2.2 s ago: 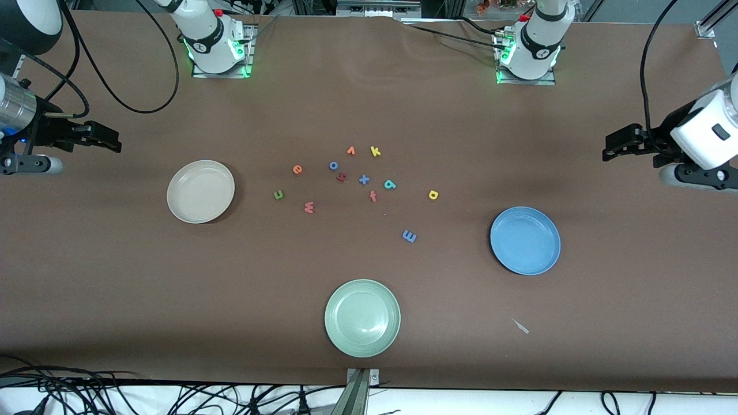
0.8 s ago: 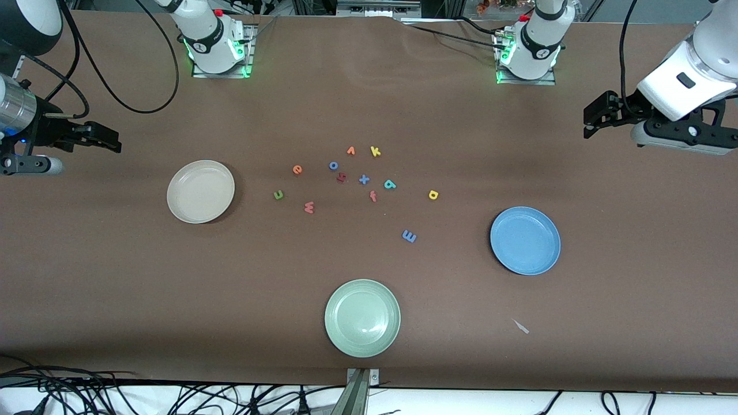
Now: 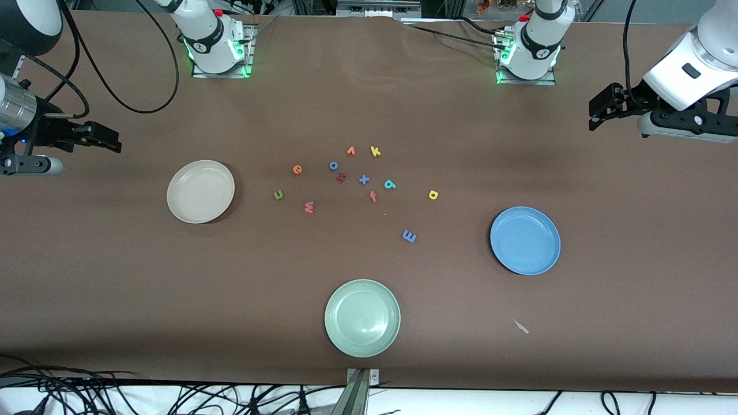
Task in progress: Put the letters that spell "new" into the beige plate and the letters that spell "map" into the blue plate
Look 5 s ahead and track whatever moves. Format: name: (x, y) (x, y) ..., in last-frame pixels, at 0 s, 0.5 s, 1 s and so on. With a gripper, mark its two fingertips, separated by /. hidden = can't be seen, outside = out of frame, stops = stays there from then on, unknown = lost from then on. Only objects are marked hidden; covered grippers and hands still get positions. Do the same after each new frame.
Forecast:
robot's left gripper: (591, 127)/(639, 132) (591, 128)/(639, 133) (591, 128)/(639, 133) (591, 128)/(639, 133) (591, 128)/(639, 133) (591, 128)/(639, 133) (591, 128)/(639, 133) (585, 138)/(631, 143) (581, 144)/(626, 149) (580, 144)/(625, 149) (534, 161)/(575, 161)
robot's right gripper: (75, 148)/(119, 149) (75, 148)/(119, 149) (75, 148)/(119, 149) (75, 148)/(119, 149) (75, 148)/(119, 149) (75, 148)/(119, 149) (75, 148)/(119, 149) (75, 148)/(119, 149) (76, 148)/(119, 149) (96, 154)/(137, 153) (157, 172)/(196, 165)

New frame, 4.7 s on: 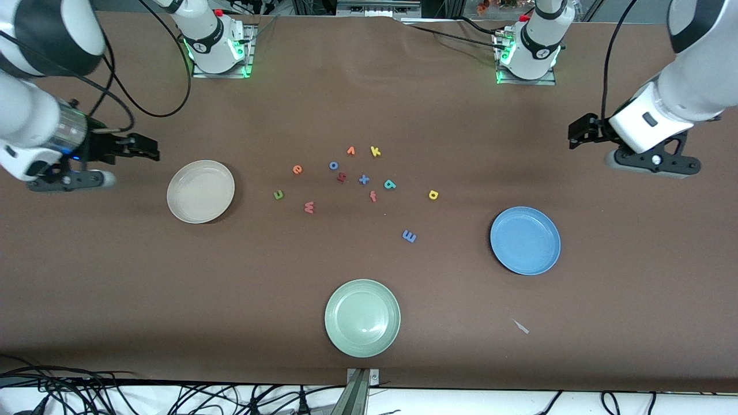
blue letter m: (409, 236) (409, 236) (409, 236) (409, 236) hidden hidden hidden hidden (513, 225) hidden hidden
robot's left gripper: (570, 145)/(614, 151) (495, 187)/(533, 179) (424, 236)/(450, 216) (405, 243)/(422, 219) (402, 240)/(413, 224) (404, 239)/(409, 232) (429, 225)/(436, 220) (502, 224)/(511, 223) (519, 221)/(528, 223) (506, 218)/(531, 226) (463, 199)/(495, 203)
robot's right gripper: (118, 161)/(158, 157) (181, 183)/(219, 174) (230, 205)/(263, 194) (249, 208)/(278, 197) (256, 202)/(284, 190) (259, 199)/(285, 187) (264, 198)/(286, 188) (269, 197)/(284, 190) (273, 196)/(280, 193) (257, 199)/(264, 195) (211, 200)/(218, 196)

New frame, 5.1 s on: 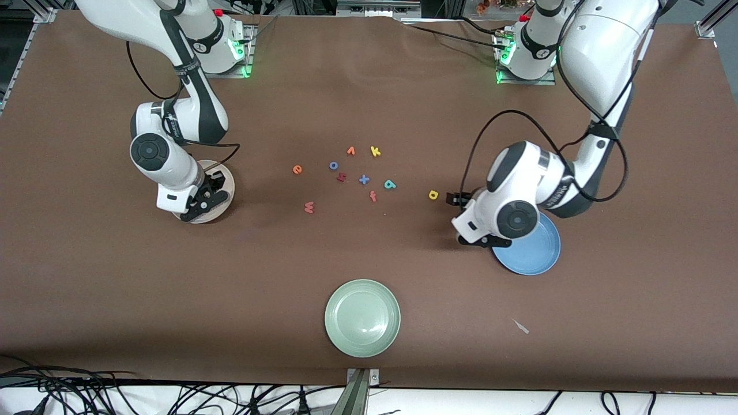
yellow letter a: (434, 195) hidden hidden hidden hidden hidden hidden hidden hidden hidden (513, 247)
robot's left gripper: (455, 196)/(488, 198) (420, 189)/(450, 187) (414, 187)/(442, 186) (419, 194)/(446, 193) (424, 194)/(438, 193) (428, 196)/(437, 196) (462, 205)/(473, 205) (509, 227)/(519, 228) (508, 241)/(526, 244) (474, 228)/(506, 232) (410, 196)/(441, 191)
robot's right gripper: (207, 198)/(215, 194) (211, 196)/(237, 186) (251, 182)/(282, 177) (273, 173)/(302, 172) (279, 171)/(307, 169) (284, 171)/(305, 169) (290, 171)/(303, 170) (294, 172)/(302, 171) (254, 179)/(264, 177) (209, 185)/(219, 183) (200, 189)/(216, 188)

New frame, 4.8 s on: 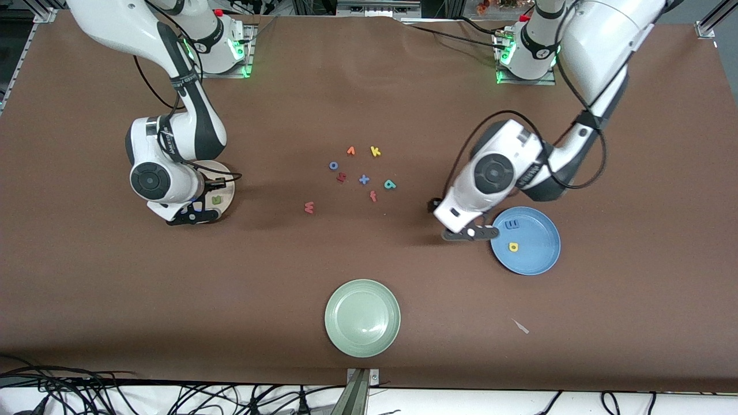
red letter w: (309, 207) (309, 207) (309, 207) (309, 207) (309, 207) (309, 207) (306, 208) (253, 204) (227, 188) stops
robot's left gripper: (437, 211)/(469, 209) (388, 186)/(416, 177) (374, 186)/(401, 175) (377, 183)/(396, 176) (380, 185)/(395, 178) (380, 186)/(392, 182) (384, 188)/(391, 185) (424, 199)/(433, 196) (495, 223)/(504, 222) (524, 233)/(535, 233) (520, 237)/(552, 239)
robot's right gripper: (204, 188)/(214, 187) (205, 195)/(234, 192) (247, 200)/(279, 201) (283, 202)/(313, 207) (294, 203)/(322, 206) (300, 204)/(316, 206) (303, 206)/(312, 207) (247, 201)/(256, 200) (214, 188)/(223, 186) (199, 182)/(218, 176) (186, 178)/(218, 166)

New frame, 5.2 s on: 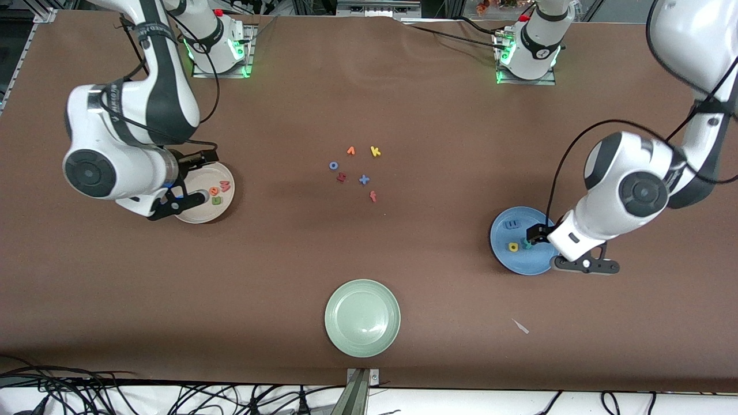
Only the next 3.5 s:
robot's left gripper: (533, 239)/(569, 242) (568, 224)/(611, 223) (596, 172)/(640, 166) (588, 147)/(634, 148) (599, 147)/(645, 148) stops
robot's right gripper: (177, 171)/(211, 159) (146, 169)/(184, 155) (109, 158)/(151, 146) (89, 154)/(132, 146) (84, 146)/(128, 146) (80, 143)/(124, 144) stops

